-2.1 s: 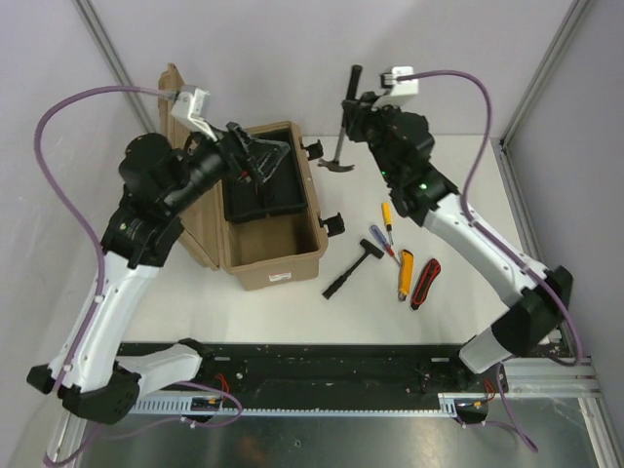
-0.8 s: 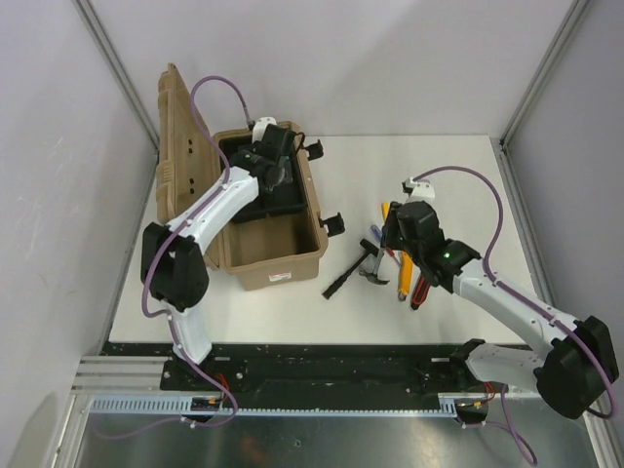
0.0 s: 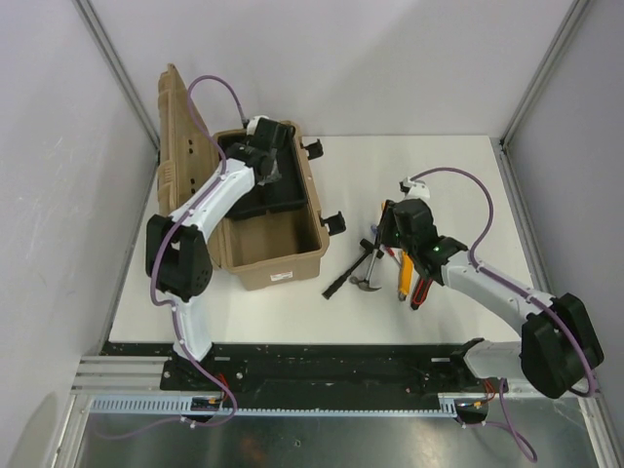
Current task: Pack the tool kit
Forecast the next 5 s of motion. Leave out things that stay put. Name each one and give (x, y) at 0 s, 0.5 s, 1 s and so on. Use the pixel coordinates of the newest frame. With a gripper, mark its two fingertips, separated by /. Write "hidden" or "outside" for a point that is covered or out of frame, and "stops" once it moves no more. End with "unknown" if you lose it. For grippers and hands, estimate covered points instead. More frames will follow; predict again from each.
claw hammer: (375, 255) (380, 265) (383, 264) (383, 264) (385, 263) (375, 238) (337, 183) (271, 192) (272, 217) (272, 228) (272, 228)
black tool tray: (261, 173) (262, 149) (268, 129) (253, 118) (239, 115) (239, 113) (227, 110) (189, 108) (157, 114) (160, 118) (194, 123)
robot's left gripper: (258, 177)/(266, 176) (260, 154)/(269, 152) (264, 138)/(274, 136) (249, 130)/(260, 129) (218, 123)/(230, 122) (236, 122)/(246, 123) (219, 119)/(230, 120) (185, 122)/(196, 121) (146, 132)/(158, 131) (147, 134)/(159, 132) (190, 133)/(202, 134)
robot's right gripper: (380, 228)/(385, 229) (380, 241)/(384, 242) (375, 247)/(390, 249) (378, 263)/(388, 264) (383, 269)/(384, 269) (390, 242)/(390, 242) (332, 192)/(333, 192) (268, 200)/(268, 200) (273, 227)/(274, 227) (266, 224)/(282, 218) (311, 164)/(335, 164)

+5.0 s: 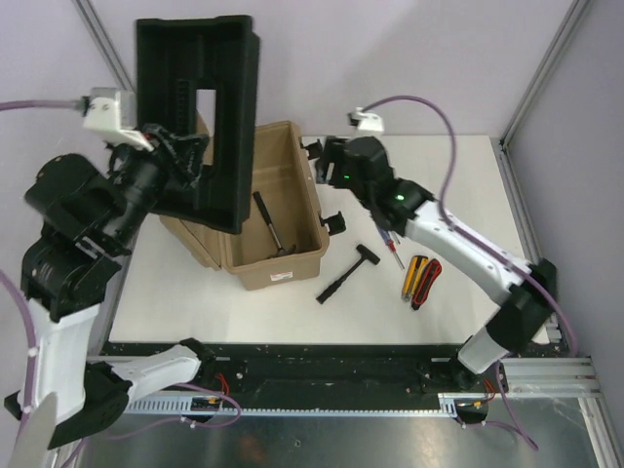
black tool tray: (197, 123) (285, 129) (321, 132) (307, 130) (280, 126) (266, 125) (249, 124) (242, 124) (245, 124) (242, 122) (224, 118)
black mallet: (348, 272) (348, 272) (348, 272) (348, 272) (348, 272) (354, 274) (364, 277) (363, 256) (342, 209) (299, 192) (279, 214)
robot's left gripper: (196, 132)/(208, 133) (329, 150)/(339, 154) (326, 142)/(336, 145) (266, 130)/(278, 131) (264, 132)/(276, 135) (256, 133)/(268, 135) (235, 132)/(247, 134) (233, 133)/(245, 134) (240, 136)/(252, 137) (228, 129)/(240, 128) (218, 132)/(229, 131)
robot's right gripper: (317, 163)/(341, 164) (433, 179)/(456, 191) (385, 248)/(413, 261) (348, 264)/(367, 280) (343, 262)/(357, 275) (363, 270)/(367, 272) (368, 263)/(377, 267) (369, 252)/(369, 252) (362, 176)/(362, 176) (291, 165)/(291, 165) (274, 197)/(274, 197)

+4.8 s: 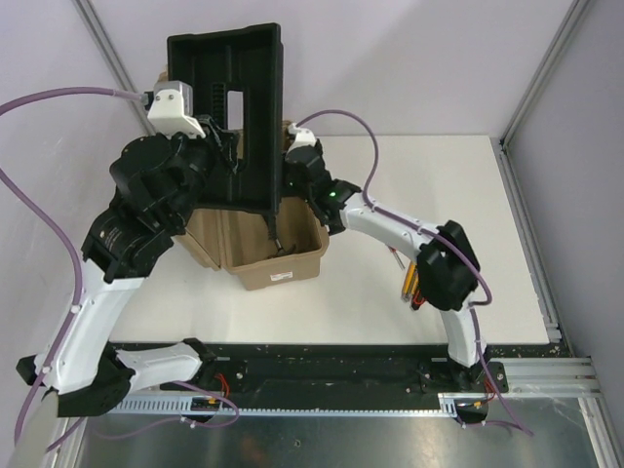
black tool tray: (227, 118) (217, 117) (211, 104) (237, 102) (265, 130) (266, 164) (259, 182) (267, 197) (269, 204) stops
black mallet: (278, 209) (281, 226) (283, 228) (284, 228) (284, 228) (284, 228) (284, 228) (284, 228) hidden hidden hidden
robot's left gripper: (222, 131)/(233, 130) (215, 132)/(226, 131) (212, 120)/(223, 120) (240, 111)/(252, 110) (257, 143)/(268, 140) (260, 173)/(270, 170) (258, 190)/(267, 187) (261, 202)/(269, 200) (263, 209)/(271, 208) stops
robot's right gripper: (270, 180)/(270, 180) (277, 212)/(286, 210) (274, 202)/(293, 199) (328, 173)/(350, 175) (360, 200)/(381, 204) (375, 207)/(395, 213) (379, 213)/(398, 220) (381, 218)/(399, 225) stops

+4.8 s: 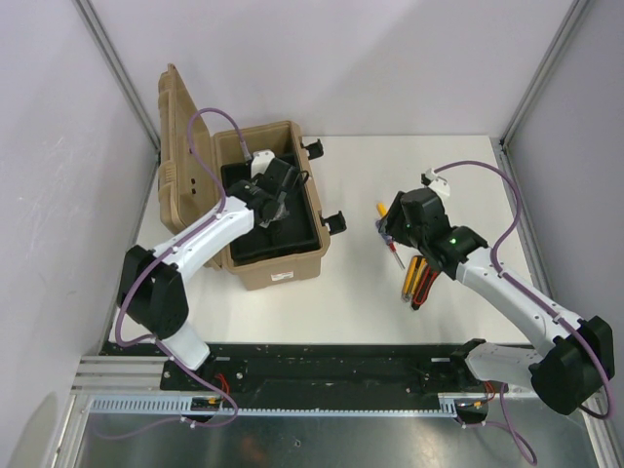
blue and red screwdriver: (389, 244) (389, 244) (389, 244) (389, 244) (388, 243) (384, 240) (380, 237) (334, 191) (292, 198) (285, 206) (288, 205)
robot's left gripper: (263, 213)/(272, 211) (265, 211)/(273, 210) (258, 212)/(275, 208) (252, 186)/(283, 177) (209, 152)/(249, 143) (162, 152)/(207, 150) (159, 153)/(205, 154) (153, 151)/(200, 153) (161, 155)/(207, 159) (166, 157)/(212, 163) (167, 156)/(212, 163)
robot's right gripper: (382, 222)/(400, 229) (383, 223)/(401, 231) (386, 222)/(404, 230) (390, 219)/(413, 229) (385, 240)/(408, 242) (378, 243)/(393, 243) (381, 235)/(382, 235) (342, 172)/(344, 172) (284, 204)/(287, 204) (282, 191)/(285, 191) (280, 195)/(296, 195)

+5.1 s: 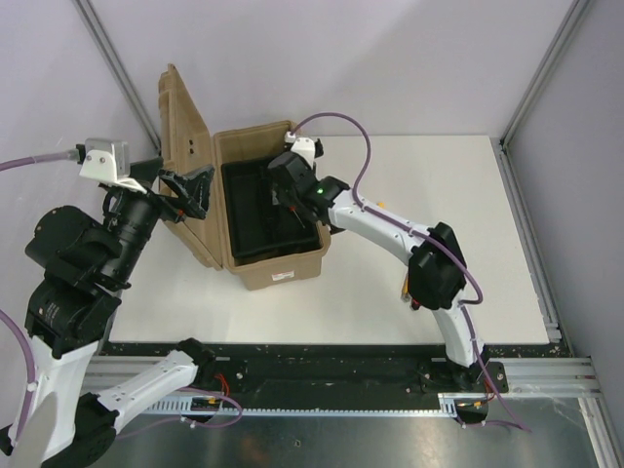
yellow screwdriver: (388, 223) (388, 223) (388, 223) (388, 223) (375, 205) (325, 183) (286, 201) (284, 210) (286, 214) stops
robot's left gripper: (167, 156)/(213, 163) (168, 156)/(213, 163) (173, 154)/(219, 162) (177, 153)/(222, 161) (175, 151)/(221, 159) (181, 150)/(226, 160) (179, 152)/(224, 161) (177, 152)/(223, 162) (204, 148)/(245, 166) (332, 183)/(357, 210) (396, 256)/(422, 275)
robot's right gripper: (281, 191)/(299, 191) (355, 166)/(381, 170) (374, 209)/(398, 209) (385, 220)/(392, 220) (379, 209)/(379, 209) (327, 177)/(328, 177) (284, 196)/(285, 196) (283, 206)/(285, 205) (281, 194)/(298, 192) (379, 191)/(396, 197) (459, 261)/(473, 273)

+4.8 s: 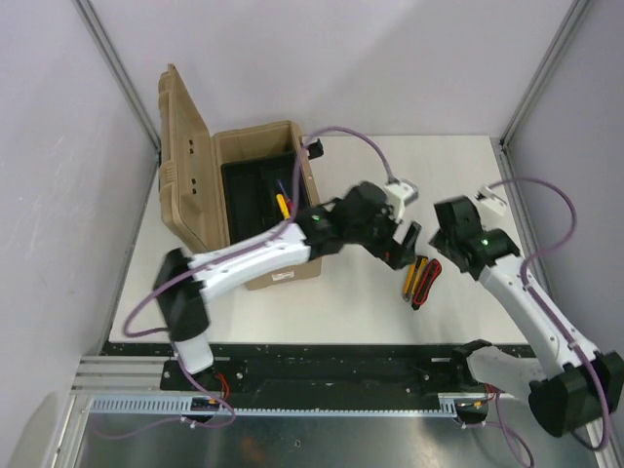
yellow utility knife: (413, 278) (413, 278) (412, 278) (408, 274) (374, 226) (327, 196) (256, 198) (244, 208) (246, 221) (248, 225) (250, 225)
red and black utility knife: (425, 284) (425, 284) (429, 285) (429, 285) (429, 285) (429, 284) (427, 281) (425, 275) (427, 268) (412, 235) (339, 202)
robot's left gripper: (389, 238)/(414, 258) (403, 264)/(424, 276) (407, 267)/(423, 275) (412, 265)/(413, 265) (391, 241)/(393, 242) (318, 174)/(322, 174) (239, 182)/(243, 182) (239, 193)/(243, 192) (239, 212)/(244, 211) (233, 212)/(255, 206) (205, 161)/(236, 150)
robot's right gripper: (441, 240)/(457, 251) (462, 281)/(473, 294) (459, 281)/(469, 293) (458, 281)/(468, 293) (442, 273)/(463, 292) (421, 279)/(440, 292) (424, 277)/(434, 283) (420, 273)/(430, 279) (425, 261)/(434, 268) (423, 230)/(433, 237) (332, 195)/(343, 196)

